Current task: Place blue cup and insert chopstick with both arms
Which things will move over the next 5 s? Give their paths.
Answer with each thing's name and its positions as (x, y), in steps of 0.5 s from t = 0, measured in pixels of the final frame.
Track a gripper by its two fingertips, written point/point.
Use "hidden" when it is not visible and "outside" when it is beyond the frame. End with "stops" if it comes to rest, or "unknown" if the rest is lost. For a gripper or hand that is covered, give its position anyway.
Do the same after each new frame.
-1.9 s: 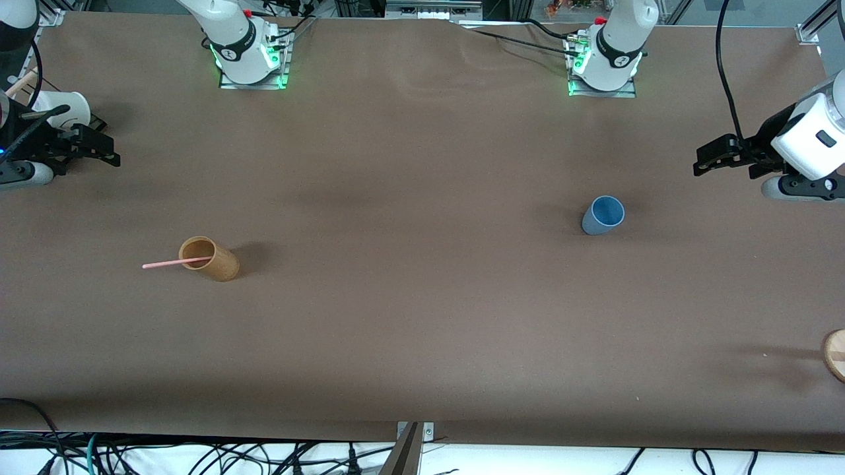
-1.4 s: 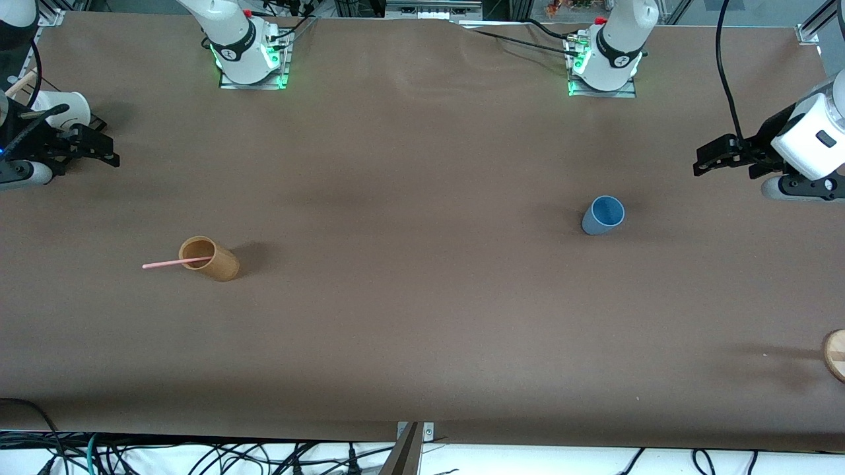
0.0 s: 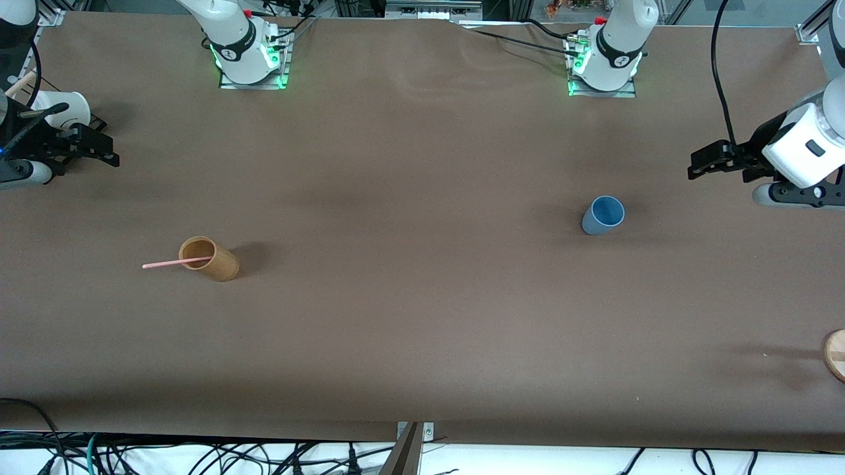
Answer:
blue cup: (603, 215) (603, 215) (603, 215) (603, 215) (603, 215) (603, 215) (603, 215) (603, 215) (598, 214) (575, 212) (489, 219)
robot's left gripper: (692, 173)/(742, 176) (675, 187)/(723, 189) (646, 211)/(687, 212) (630, 210)/(669, 212) (623, 207)/(660, 210) (619, 208)/(656, 211) (611, 208)/(647, 212) (608, 213)/(635, 215) (619, 215)/(622, 215) (590, 217)/(593, 217) (493, 217)/(497, 217)
robot's right gripper: (65, 170)/(115, 162) (65, 170)/(115, 162) (86, 168)/(134, 158) (106, 185)/(152, 175) (107, 201)/(153, 198) (131, 216)/(172, 218) (156, 238)/(192, 247) (162, 249)/(191, 258) (164, 252)/(183, 259) (166, 258)/(179, 263) (170, 260)/(175, 262)

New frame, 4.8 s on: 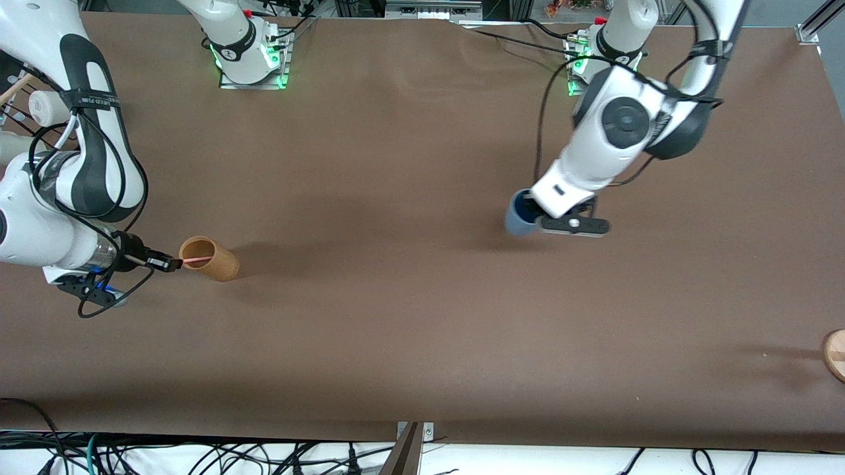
blue cup: (524, 212) (428, 231) hidden hidden (400, 237) stops
pink chopstick: (186, 261) (182, 259) (170, 259) (151, 244) (183, 226) (244, 226) (311, 229) (377, 232) (385, 239) stops
robot's left gripper: (537, 216)/(540, 216) (445, 225)/(448, 225) (417, 232)/(420, 231) (408, 236)/(419, 234) (402, 232)/(440, 227) (472, 249)/(519, 242) (590, 246)/(641, 245) (695, 213)/(747, 215) (711, 176)/(760, 175) (701, 169)/(750, 169) (700, 171)/(748, 171)
robot's right gripper: (167, 259)/(178, 263) (171, 261)/(174, 262) (157, 261)/(161, 262) (136, 248)/(140, 249) (159, 229)/(163, 229) (258, 216)/(262, 217) (348, 212)/(352, 213) (373, 227)/(376, 229) (378, 223)/(382, 225) (363, 215)/(395, 224) (292, 210)/(339, 214)

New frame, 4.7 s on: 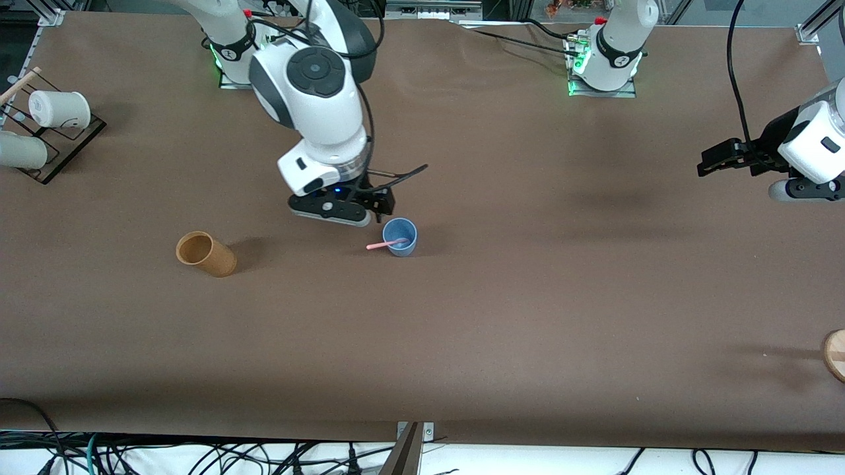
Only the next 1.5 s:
robot's right gripper: (335, 211)/(378, 219) (254, 206)/(303, 203) (132, 188)/(184, 185) (91, 181)/(143, 173)

